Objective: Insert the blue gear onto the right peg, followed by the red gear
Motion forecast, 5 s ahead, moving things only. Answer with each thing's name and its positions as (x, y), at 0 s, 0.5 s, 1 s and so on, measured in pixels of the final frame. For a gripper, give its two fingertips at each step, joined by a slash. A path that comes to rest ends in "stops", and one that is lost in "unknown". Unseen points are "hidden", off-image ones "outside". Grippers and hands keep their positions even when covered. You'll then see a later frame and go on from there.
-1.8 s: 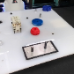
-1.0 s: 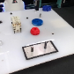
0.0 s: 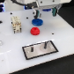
blue gear: (37, 22) (38, 22) (38, 22) (39, 22) (40, 20) (43, 18) (45, 18) (47, 24) (49, 30) (51, 37) (50, 43)
gripper: (32, 18)/(51, 17) (28, 24)/(45, 22) (26, 27)/(42, 26) (30, 27)/(40, 26) (31, 25)/(42, 23) (33, 22)/(45, 21) (34, 20)/(48, 19) (36, 22)/(52, 20) (38, 29)/(55, 28) (38, 42)/(57, 40) (37, 51)/(54, 49)

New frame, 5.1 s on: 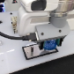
blue gear: (50, 44) (50, 41) (49, 42) (49, 42) (48, 42) (48, 42) (47, 43) (47, 45) (46, 46) (45, 47) (45, 47)
gripper: (37, 51)/(54, 49) (37, 47)/(55, 45) (37, 47)/(54, 45) (35, 49)/(52, 47) (36, 47)/(53, 45) (35, 49)/(52, 47) (34, 50)/(51, 48) (34, 52)/(50, 50) (33, 56)/(49, 54) (31, 54)/(55, 50) (33, 40)/(57, 37)

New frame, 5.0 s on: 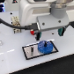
gripper: (33, 40)/(57, 37) (30, 31)/(52, 29) (26, 29)/(46, 27) (24, 31)/(43, 29) (22, 32)/(42, 30) (22, 32)/(41, 30) (21, 33)/(41, 31) (21, 34)/(41, 32) (21, 35)/(41, 33) (21, 36)/(40, 34) (24, 35)/(38, 34)

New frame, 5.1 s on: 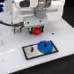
red gear: (37, 31) (39, 28) (40, 26) (43, 27) (47, 32) (48, 38) (47, 40) (47, 41) (47, 40) stops
gripper: (26, 35)/(35, 34) (28, 31)/(38, 31) (30, 28)/(40, 28) (32, 29)/(44, 28) (36, 35)/(47, 34) (37, 42)/(49, 41) (35, 46)/(47, 44) (35, 46)/(47, 44) (36, 44)/(47, 42) (35, 45)/(47, 43) (37, 43)/(49, 41)

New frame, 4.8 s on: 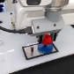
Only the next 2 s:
red gear: (47, 40) (47, 41) (46, 43) (46, 45) (46, 45)
gripper: (36, 44)/(48, 43) (36, 44)/(48, 43) (35, 47)/(47, 45) (35, 50)/(46, 49) (35, 50)/(46, 48)

